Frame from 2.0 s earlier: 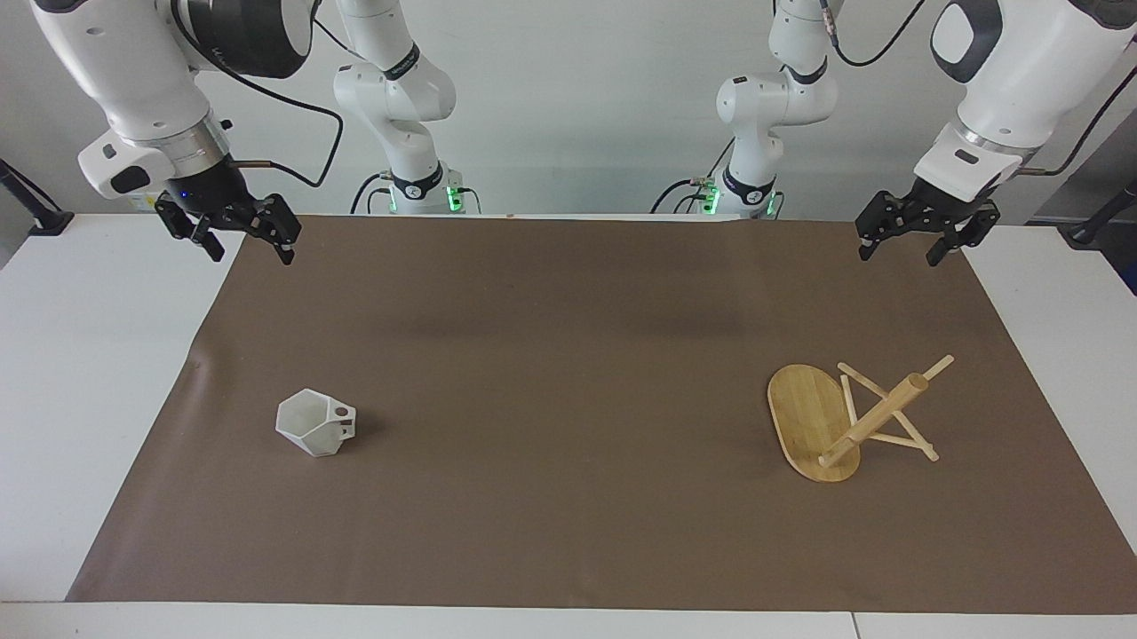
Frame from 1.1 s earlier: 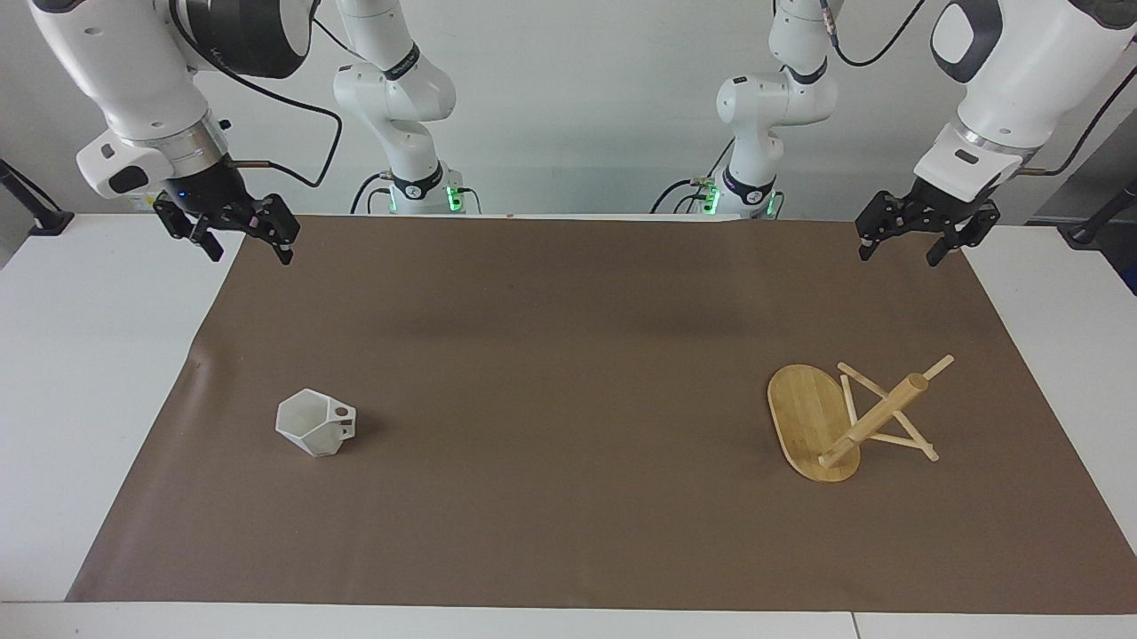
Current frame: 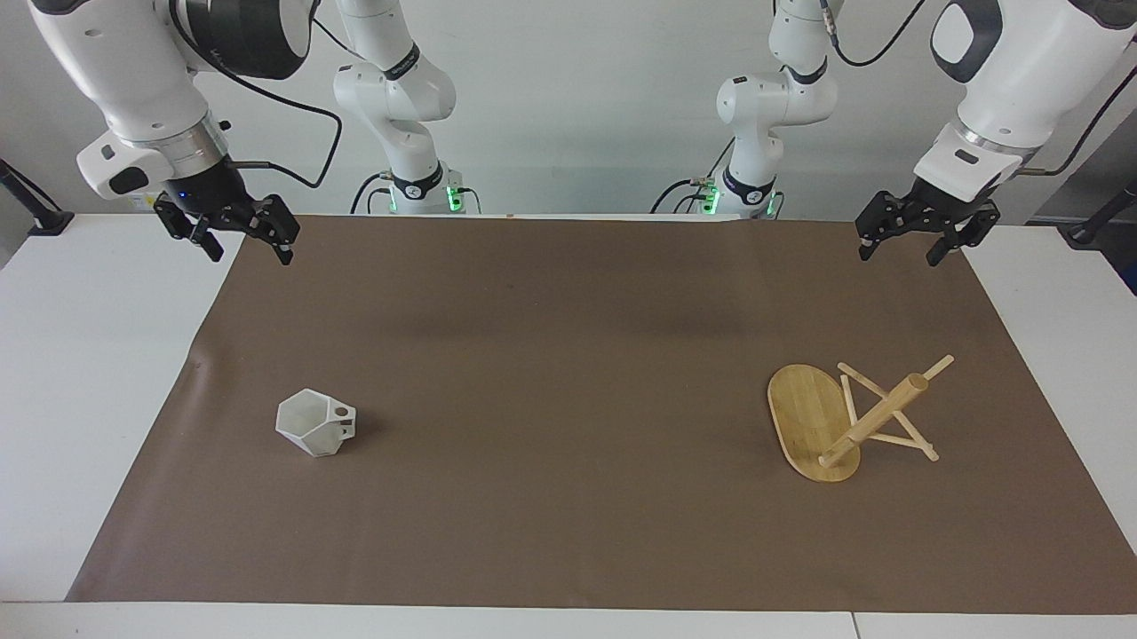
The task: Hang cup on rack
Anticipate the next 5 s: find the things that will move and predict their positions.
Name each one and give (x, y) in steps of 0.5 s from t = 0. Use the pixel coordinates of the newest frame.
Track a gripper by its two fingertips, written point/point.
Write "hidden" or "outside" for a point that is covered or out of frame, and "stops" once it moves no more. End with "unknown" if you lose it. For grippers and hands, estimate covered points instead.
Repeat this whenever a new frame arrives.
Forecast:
robot's right gripper: (220, 257)/(285, 260) (220, 260)/(285, 263) (208, 283)/(272, 287) (224, 319)/(285, 323) (236, 365)/(294, 368) (237, 394)/(296, 395) (243, 405)/(300, 406) (246, 413)/(301, 415) (250, 413)/(304, 416) stops

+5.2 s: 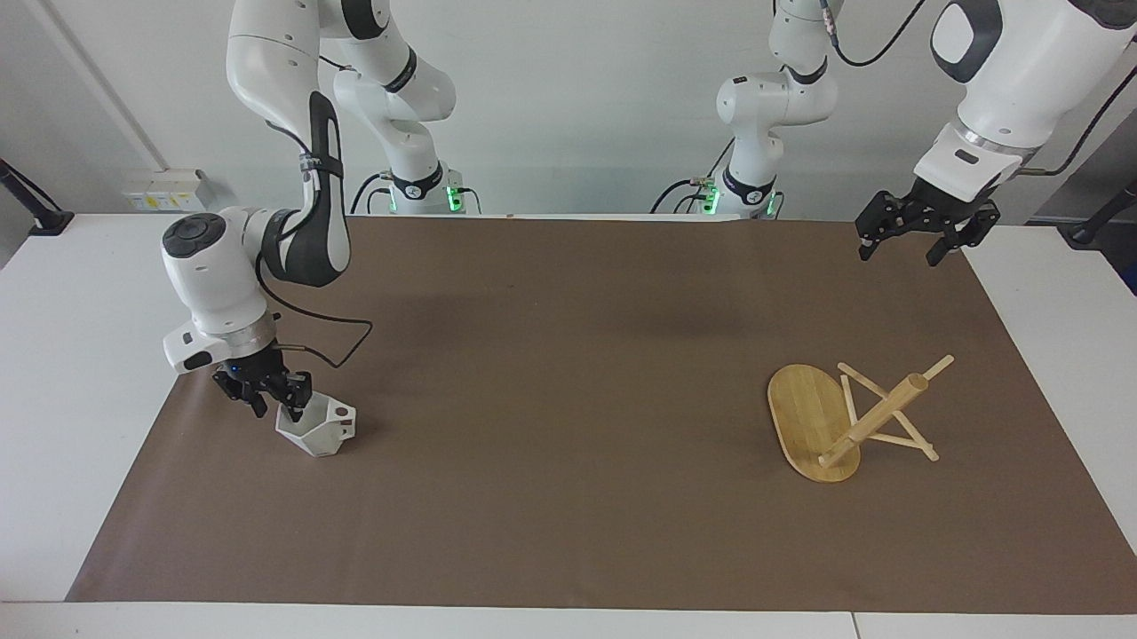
white hexagonal cup: (314, 422) (314, 422) (312, 422) (311, 422) (312, 422) (314, 413) (346, 395) (381, 376) (449, 354) (529, 325) (597, 295)
robot's left gripper: (867, 255)/(930, 259) (867, 255)/(930, 259) (865, 253)/(928, 258) (859, 253)/(922, 257) (858, 250)/(920, 254) (858, 249)/(919, 251) (849, 243)/(907, 240) (815, 240)/(859, 226) (782, 231)/(800, 204) (757, 230)/(757, 195) (754, 256)/(740, 215)
robot's right gripper: (263, 414)/(298, 418) (270, 415)/(294, 418) (275, 416)/(290, 418) (281, 417)/(288, 418) (282, 417)/(287, 418) (283, 408)/(289, 409) (296, 382)/(301, 383) (345, 370)/(350, 371) (416, 352)/(422, 352) (494, 327)/(500, 326) (572, 297)/(578, 295)

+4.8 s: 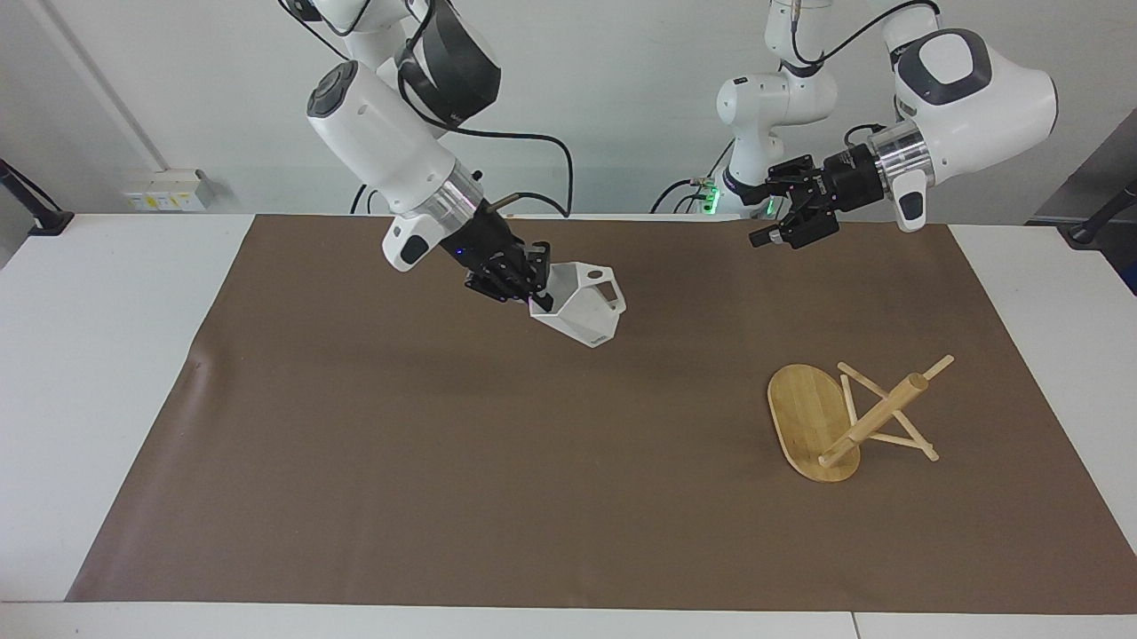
white hexagonal cup: (577, 304) (629, 281) (668, 271) (677, 267) (679, 266) (677, 268) (677, 268) (682, 272) (696, 280) (720, 314) (746, 348)
robot's left gripper: (754, 240)/(744, 202) (752, 285)/(732, 242) (731, 316)/(704, 272) (711, 320)/(686, 277) (709, 320)/(684, 276) (695, 314)/(679, 283) (695, 313)/(679, 283) (703, 318)/(687, 287) (720, 324)/(701, 292) (739, 341)/(715, 307) (781, 376)/(744, 350)
robot's right gripper: (544, 308)/(549, 307) (592, 287)/(598, 285) (632, 278)/(638, 276) (643, 274)/(648, 272) (643, 274)/(648, 273) (641, 277)/(647, 275) (630, 278)/(660, 267) (615, 278)/(667, 258) (595, 288)/(648, 269) (534, 308)/(588, 284) (459, 337)/(514, 321)

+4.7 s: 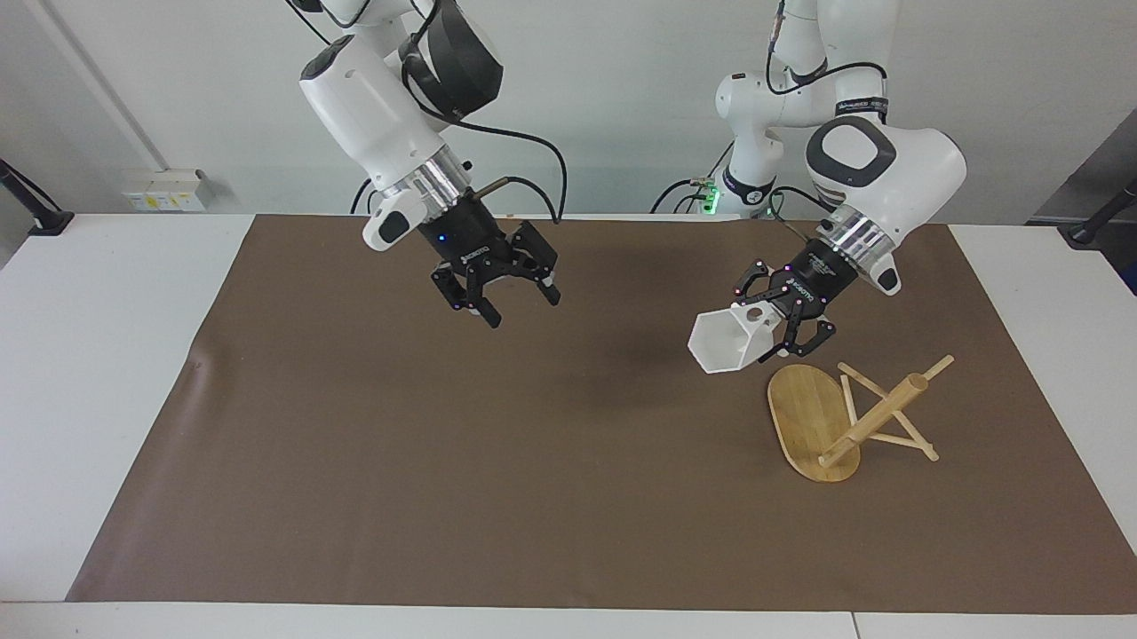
white hexagonal cup: (734, 337) (757, 357) (779, 374) (796, 378) (811, 380) (823, 382) (825, 383) (822, 383) (822, 387) (829, 390) (840, 393)
robot's left gripper: (762, 363)/(730, 332) (788, 379)/(751, 354) (800, 381)/(762, 359) (814, 383)/(776, 361) (827, 384)/(788, 364) (840, 385)/(800, 367) (841, 386)/(800, 369) (839, 386)/(798, 369) (839, 389)/(798, 372) (844, 390)/(803, 374) (851, 393)/(810, 379)
robot's right gripper: (498, 323)/(553, 302) (417, 348)/(473, 337) (304, 366)/(366, 360) (231, 344)/(293, 338) (218, 317)/(279, 313) (210, 302)/(273, 301) (220, 284)/(282, 281) (229, 264)/(291, 261) (237, 248)/(300, 244) (229, 247)/(293, 245) (216, 249)/(280, 250)

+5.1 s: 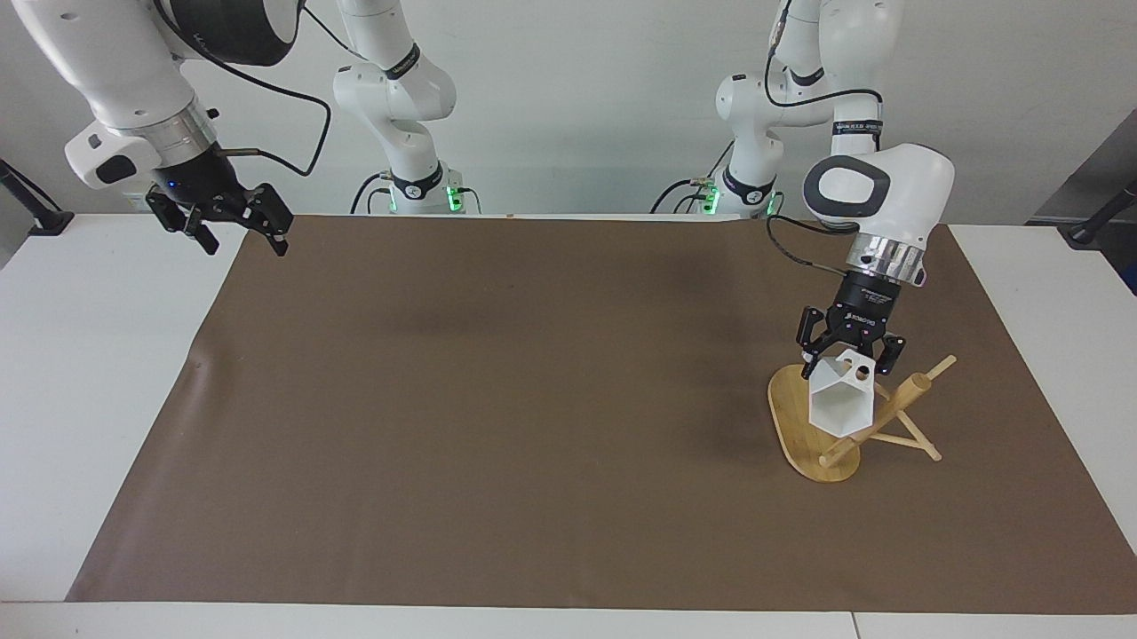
robot's left gripper: (852, 393)/(811, 379) (863, 393)/(812, 377) (885, 386)/(826, 369) (897, 368)/(835, 345) (895, 343)/(839, 310) (899, 315)/(863, 276) (870, 298)/(883, 266) (825, 268)/(874, 260) (855, 222)/(917, 221) (853, 236)/(916, 235) (850, 241)/(912, 241)

